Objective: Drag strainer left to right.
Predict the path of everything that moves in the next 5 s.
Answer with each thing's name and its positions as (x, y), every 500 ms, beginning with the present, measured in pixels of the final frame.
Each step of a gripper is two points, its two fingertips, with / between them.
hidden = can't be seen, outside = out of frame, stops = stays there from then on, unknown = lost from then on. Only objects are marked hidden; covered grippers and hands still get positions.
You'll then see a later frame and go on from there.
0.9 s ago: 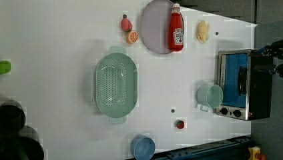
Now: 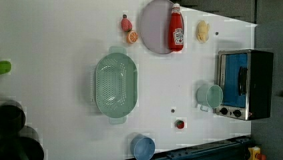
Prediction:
green oval strainer: (116, 85) (116, 85) (116, 85) (116, 85) (117, 85) (123, 84) (138, 88) (155, 86) (172, 84) (181, 84) (190, 84)
black robot gripper: outside (158, 94)/(177, 111) (120, 88)/(131, 111) (116, 75)/(122, 98) (118, 80)/(122, 100) (127, 78)/(130, 98) (142, 83)/(144, 102) (157, 80)/(159, 99) (172, 77)/(173, 96) (181, 77)/(183, 94) (189, 77)/(192, 93)

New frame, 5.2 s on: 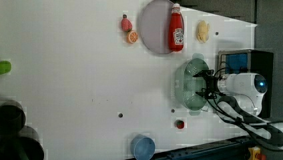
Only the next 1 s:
black robot gripper: (193, 76)/(195, 93) (205, 71)/(210, 90) (216, 78)/(228, 99)

